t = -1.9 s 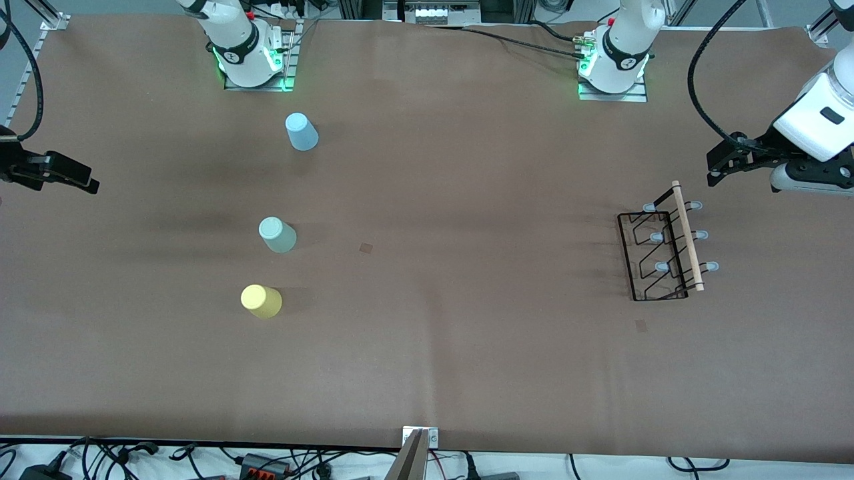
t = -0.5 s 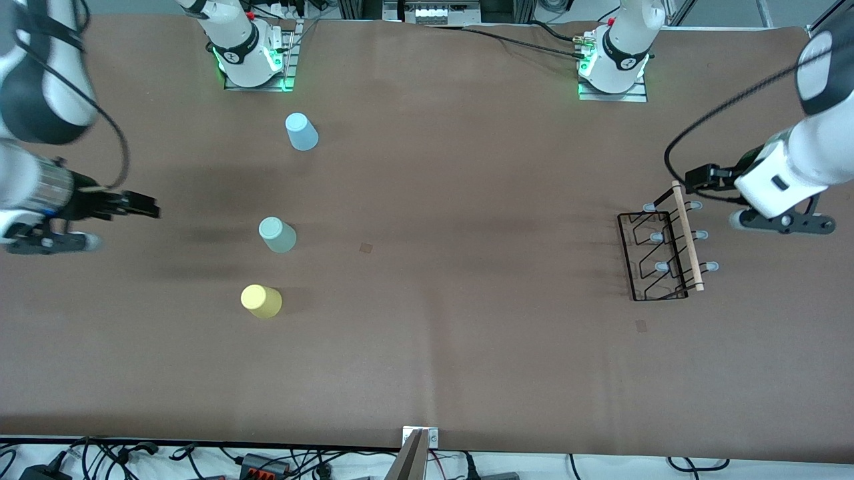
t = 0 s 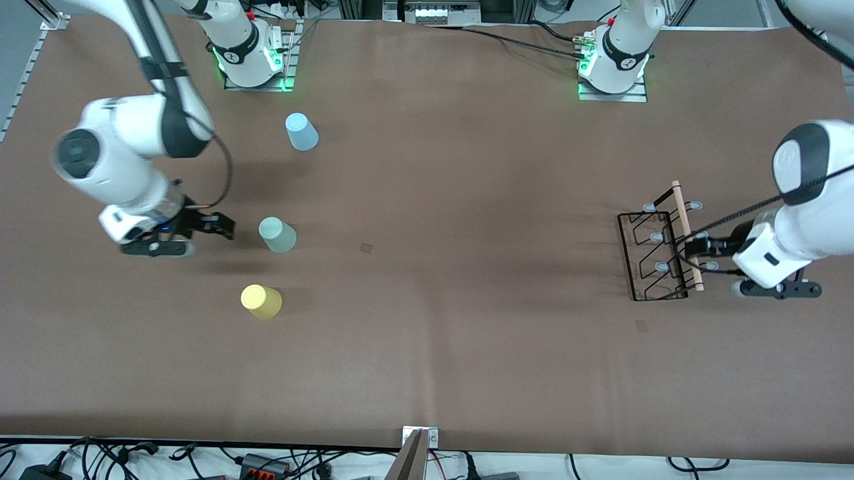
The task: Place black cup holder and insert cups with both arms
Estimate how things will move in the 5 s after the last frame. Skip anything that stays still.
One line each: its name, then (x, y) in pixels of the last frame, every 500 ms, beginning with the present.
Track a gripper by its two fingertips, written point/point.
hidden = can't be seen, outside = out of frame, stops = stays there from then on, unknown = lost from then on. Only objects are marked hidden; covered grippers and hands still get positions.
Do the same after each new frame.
black wire cup holder with wooden handle: (664, 247) (664, 247) (664, 247) (664, 247) (664, 247) (664, 247) (667, 246) (628, 235) (579, 222) (506, 231) (449, 226)
pale green cup: (278, 235) (278, 235) (278, 235) (278, 235) (278, 235) (278, 235) (272, 230) (254, 220) (233, 209) stops
robot's left gripper: (688, 252)/(732, 253) (679, 266)/(720, 267) (676, 255)/(715, 256) (670, 252)/(700, 253) (679, 253)/(695, 254) (682, 252)/(694, 252) (685, 251)/(692, 252) (694, 242)/(702, 243) (604, 228)/(612, 229) (510, 232)/(517, 232) (446, 223)/(453, 223)
robot's right gripper: (190, 236)/(228, 237) (235, 237)/(270, 240) (245, 233)/(280, 236) (257, 233)/(291, 236) (259, 233)/(293, 236) (259, 233)/(291, 236) (261, 232)/(285, 233) (206, 202)/(236, 202) stops

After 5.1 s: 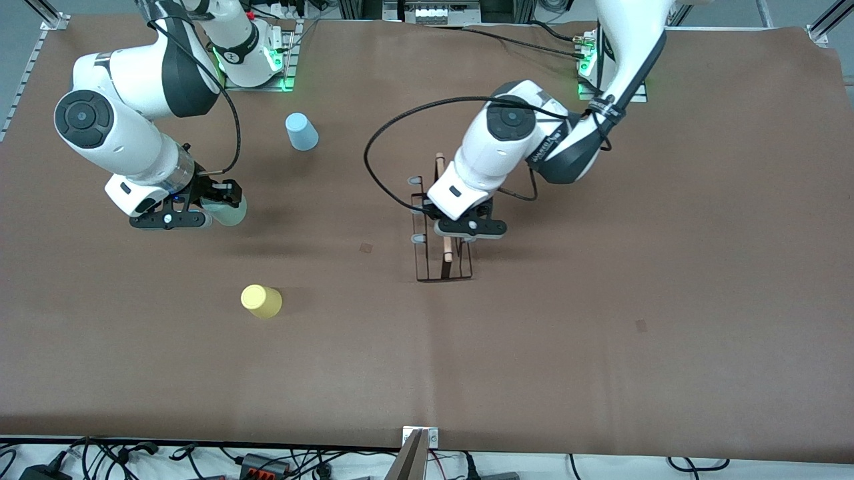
pale green cup: (227, 207) (227, 207) (229, 205) (234, 202) (290, 189) (370, 173) (398, 177) (399, 186) stops
robot's left gripper: (441, 221)/(448, 222) (424, 212)/(431, 212) (421, 213)/(430, 214) (446, 212)/(482, 212) (572, 213)/(620, 218) (647, 188)/(697, 194) (723, 162)/(776, 170) (722, 158)/(778, 165) stops
robot's right gripper: (205, 204)/(234, 204) (204, 204)/(234, 203) (204, 204)/(234, 203) (204, 203)/(234, 203) (283, 176)/(312, 182) (379, 157)/(405, 166) (384, 165)/(409, 173) (374, 172)/(411, 184) (247, 218)/(289, 224) (210, 267)/(249, 263) (230, 286)/(267, 282)

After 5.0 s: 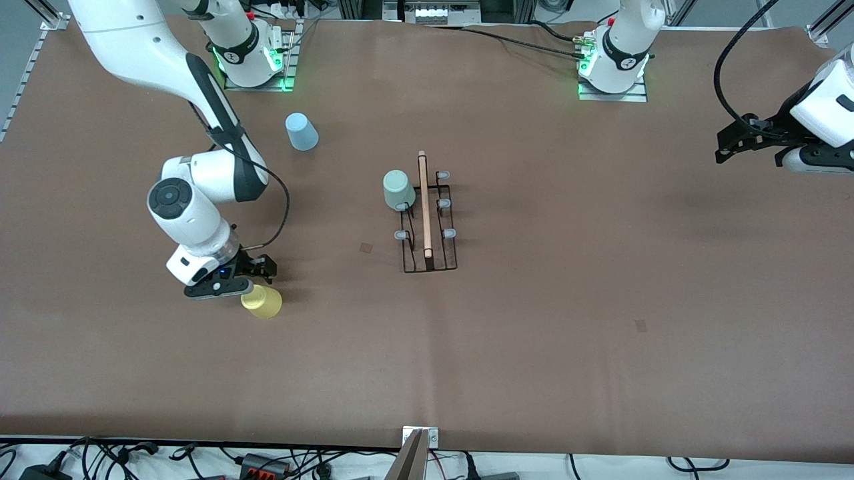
yellow cup: (262, 301) (262, 301) (260, 303) (267, 298) (311, 278) (365, 254) (399, 239) (402, 236) stops
robot's left gripper: (719, 159)/(774, 162) (717, 158)/(772, 161) (717, 156)/(773, 159) (714, 154)/(769, 155) (714, 154)/(769, 155) (714, 153)/(768, 155) (718, 145)/(774, 147) (718, 145)/(774, 146) stops
robot's right gripper: (230, 286)/(267, 282) (237, 298)/(274, 293) (241, 306)/(276, 301) (244, 304)/(271, 301) (322, 255)/(352, 258) (366, 241)/(393, 248) (382, 236)/(409, 243) (385, 233)/(412, 239) (356, 232)/(394, 243) (181, 222)/(226, 235) (2, 176)/(54, 191)

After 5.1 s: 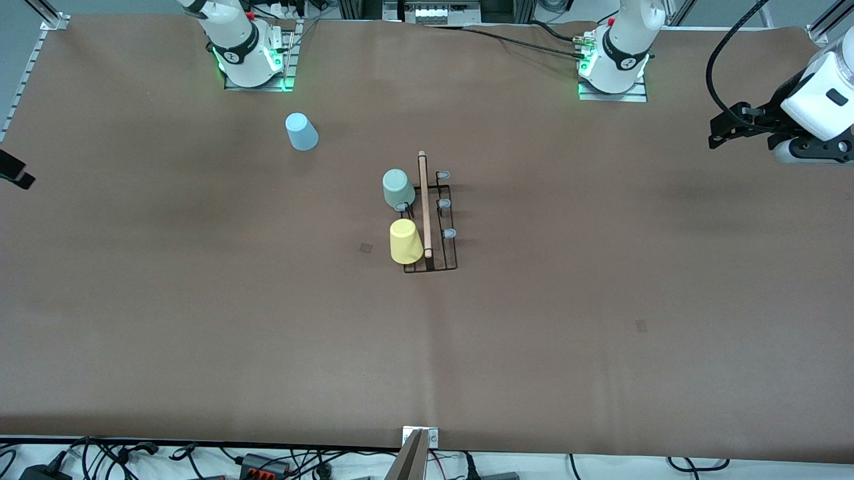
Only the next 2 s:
robot's right gripper: outside/(30, 183) outside/(51, 170) outside/(50, 171) outside/(50, 168) (1, 162)/(57, 169)

